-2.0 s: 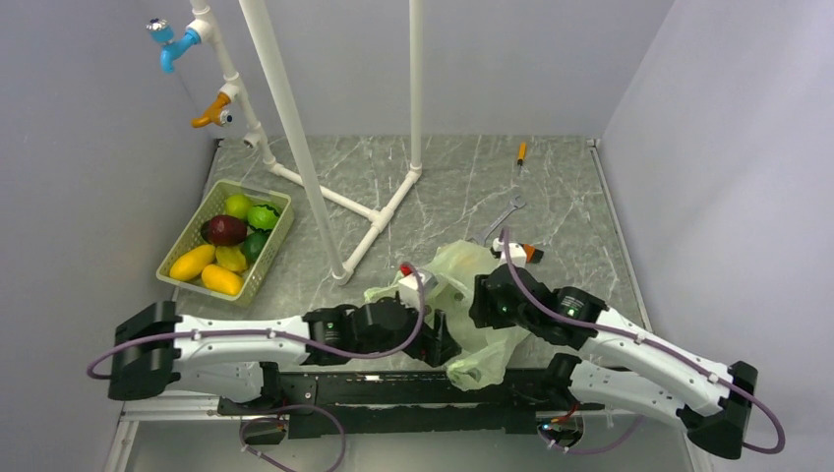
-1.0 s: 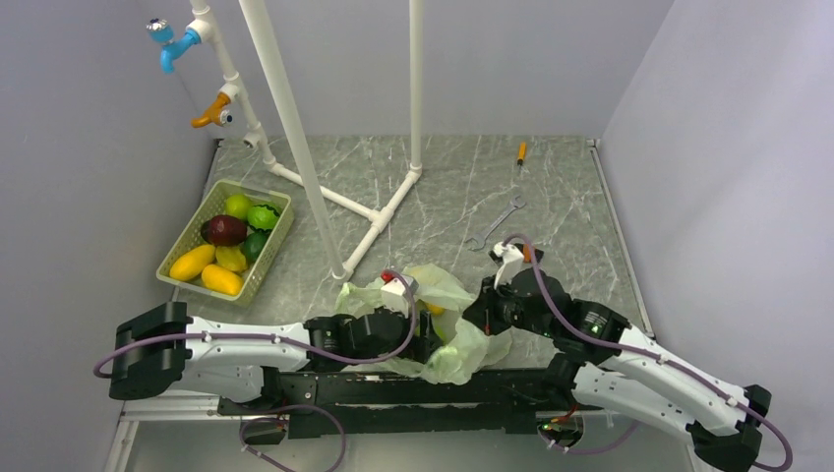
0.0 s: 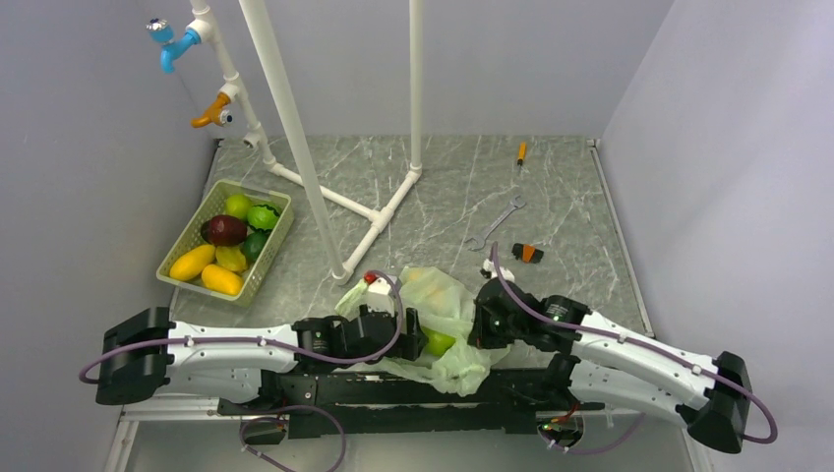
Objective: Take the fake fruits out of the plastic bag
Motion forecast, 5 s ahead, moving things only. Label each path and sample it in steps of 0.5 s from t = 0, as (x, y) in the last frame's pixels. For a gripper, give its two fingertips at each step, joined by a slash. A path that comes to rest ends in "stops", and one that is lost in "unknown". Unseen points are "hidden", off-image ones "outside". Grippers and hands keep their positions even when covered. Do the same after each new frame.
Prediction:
pale green plastic bag: (427, 327) (430, 312) (427, 285) (427, 286) (428, 297) (427, 297) (425, 290) (427, 288) (428, 290) (421, 289) (419, 289)
green apple: (438, 340) (440, 322) (435, 290) hidden hidden hidden hidden hidden (413, 300) (370, 299) hidden
robot's left gripper: (393, 329)/(426, 338) (395, 328)/(428, 338) (399, 304)/(431, 313) (402, 299)/(435, 308) (404, 286)/(437, 297) (412, 272)/(445, 286) (414, 262)/(441, 274) (419, 273)/(444, 286) (409, 295)/(428, 313) (320, 289)/(350, 299) (252, 256)/(289, 254)
robot's right gripper: (470, 340)/(470, 340) (484, 329)/(484, 329) (484, 265)/(485, 265) (469, 294)/(470, 293) (462, 294)/(463, 294) stops

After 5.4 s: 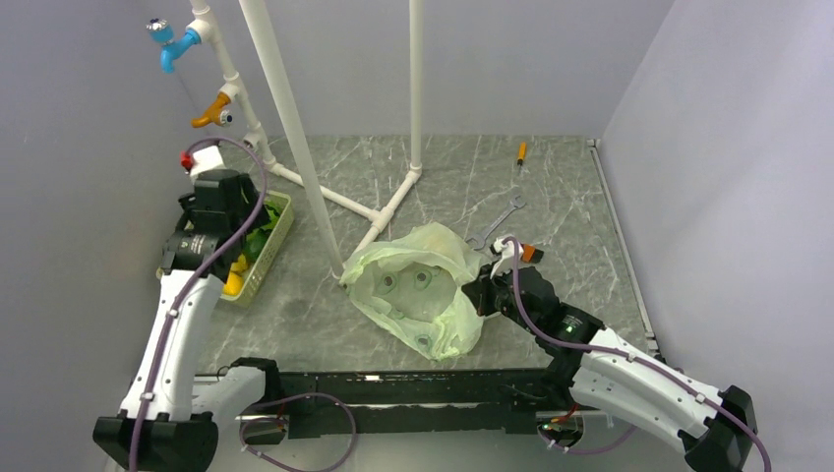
pale green plastic bag: (417, 288) (416, 288) (415, 288) (414, 288) (413, 288) (414, 290) (416, 295) (417, 299) (420, 300) stops
green apple: hidden (216, 254) (214, 262) (221, 265) (235, 265) stops
robot's left gripper: (221, 223)/(254, 210) (201, 253)/(226, 230) (195, 276)/(211, 249) (196, 284)/(213, 249) (192, 275)/(212, 239) (231, 263)/(262, 237) (308, 287)/(330, 285) (334, 292)/(347, 309) (402, 316)/(419, 335) (386, 304)/(410, 327) (400, 303)/(412, 323)
robot's right gripper: (463, 286)/(464, 286) (462, 285)/(463, 285) (461, 285)/(461, 285) (460, 285)/(461, 285) (460, 285)/(461, 285) (463, 286)/(463, 285) (453, 278)/(453, 278) (448, 272)/(449, 272) (448, 274)/(448, 274) (448, 284)/(449, 283) (448, 287)/(448, 286)

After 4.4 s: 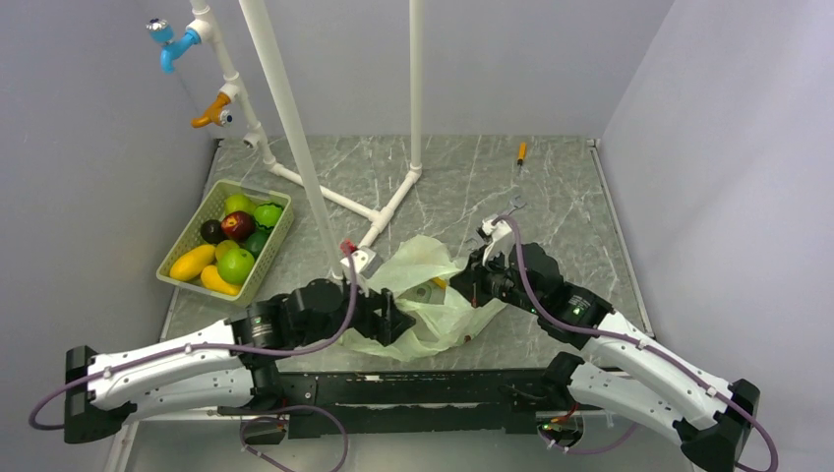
pale green plastic bag: (420, 301) (424, 304) (425, 306) (415, 321) (419, 335) (429, 305) (429, 289) (433, 290) (436, 291) (434, 291) (425, 291)
robot's left gripper: (390, 301)/(415, 319) (389, 305)/(403, 330) (418, 310)/(429, 324) (391, 323)/(408, 329) (383, 324)/(405, 329) (392, 306)/(420, 309) (404, 300)/(431, 305) (416, 311)/(436, 316) (417, 296)/(419, 297) (404, 306)/(407, 307) (413, 332)/(416, 333)
robot's right gripper: (448, 280)/(449, 280) (448, 286)/(448, 286) (447, 288)/(447, 288) (418, 299)/(419, 299) (428, 321)/(429, 320) (462, 291)/(462, 291) (451, 265)/(452, 265) (460, 294)/(460, 294) (461, 294)/(461, 294) (448, 301)/(476, 293) (412, 310)/(432, 284)

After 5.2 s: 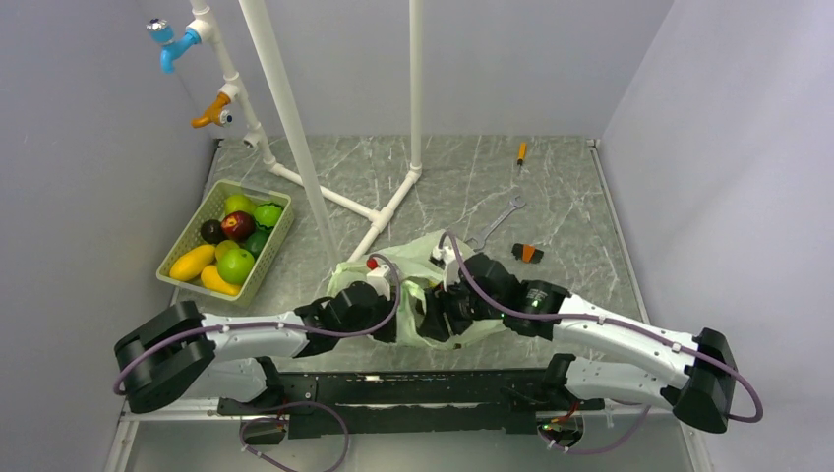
pale green plastic bag: (420, 291) (436, 300) (432, 295) (427, 292) (427, 290) (431, 289) (433, 287) (423, 285) (421, 283) stops
dark purple fruit: hidden (427, 307) (427, 305) hidden hidden (423, 293) (404, 293) hidden hidden hidden (207, 249)
robot's left gripper: (412, 329)/(417, 330) (392, 309)/(409, 313) (410, 299)/(433, 308) (415, 291)/(445, 303) (420, 294)/(441, 303) (419, 292)/(439, 303) (369, 281)/(392, 294) (277, 271)/(306, 273) (205, 237)/(232, 220) (173, 260)/(185, 237) (200, 264)/(211, 242)
robot's right gripper: (418, 332)/(432, 321) (449, 361)/(451, 361) (448, 341)/(449, 341) (449, 341)/(450, 340) (450, 340)/(450, 339) (452, 337)/(452, 336) (453, 334)/(453, 333) (450, 330)/(450, 330) (450, 328)/(450, 327) (448, 326)/(449, 326) (443, 323)/(444, 322)

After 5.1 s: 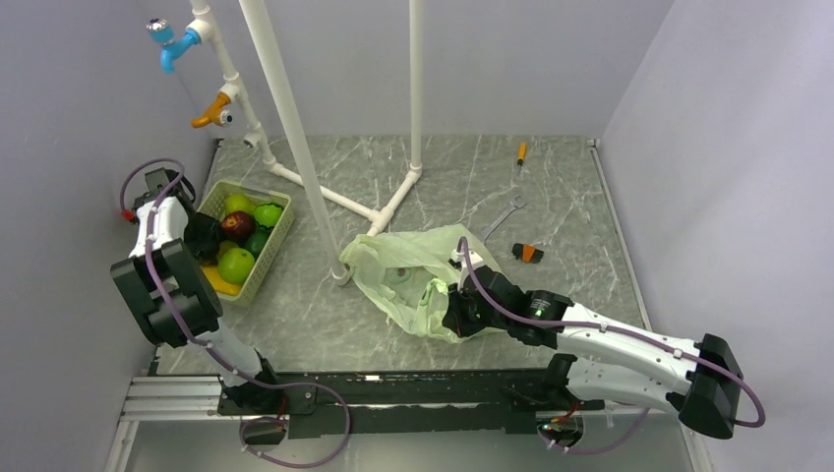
pale green plastic bag: (418, 279) (418, 279) (418, 279) (418, 277) (420, 276) (425, 278) (434, 283) (436, 287) (437, 291) (443, 293) (445, 295)
robot's left gripper: (203, 263)/(214, 241) (203, 266)/(220, 234) (198, 243)/(224, 213) (253, 269)/(281, 245) (319, 290)/(347, 282) (356, 304)/(386, 310) (356, 293)/(389, 305) (391, 300)/(419, 313) (410, 306)/(435, 321) (412, 297)/(436, 312) (358, 287)/(390, 304)
robot's right gripper: (443, 322)/(444, 322) (443, 322)/(444, 321) (443, 323)/(444, 322) (441, 319)/(441, 318) (439, 319)/(440, 318) (446, 322)/(447, 321) (456, 332)/(457, 332) (455, 349)/(463, 347) (451, 355)/(478, 349) (449, 304)/(480, 295) (457, 274)/(496, 267)

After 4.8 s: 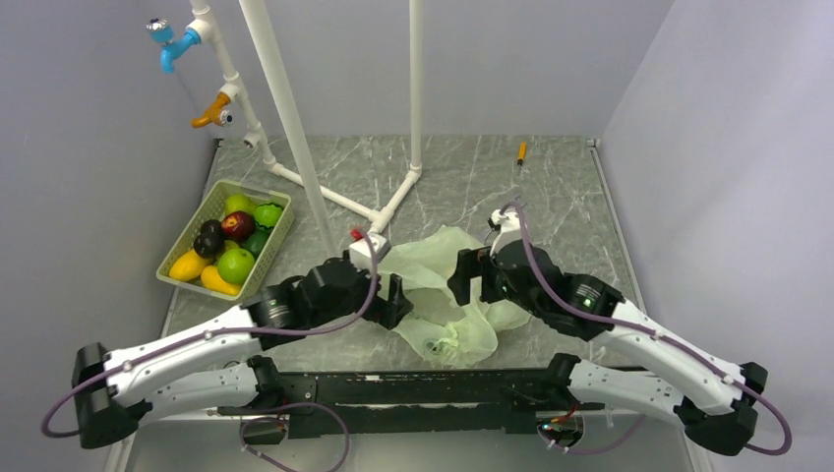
pale green plastic bag: (448, 295) (442, 295) (437, 296) (430, 298) (424, 305) (420, 307) (420, 305) (422, 307) (418, 308) (414, 310) (426, 313)
robot's left gripper: (381, 287)/(411, 305) (341, 290)/(374, 307) (345, 297)/(379, 313) (362, 301)/(393, 318) (386, 309)/(411, 325) (383, 308)/(409, 317) (392, 298)/(423, 308) (410, 288)/(443, 295) (391, 302)/(417, 307) (385, 312)/(412, 315) (386, 307)/(413, 310)
robot's right gripper: (450, 281)/(488, 271) (450, 294)/(485, 283) (451, 289)/(454, 287) (449, 276)/(450, 276) (436, 279)/(436, 279) (424, 285)/(425, 285) (427, 284)/(428, 283) (441, 295)/(441, 295) (427, 268)/(428, 268) (430, 298)/(430, 298) (451, 307)/(451, 306)

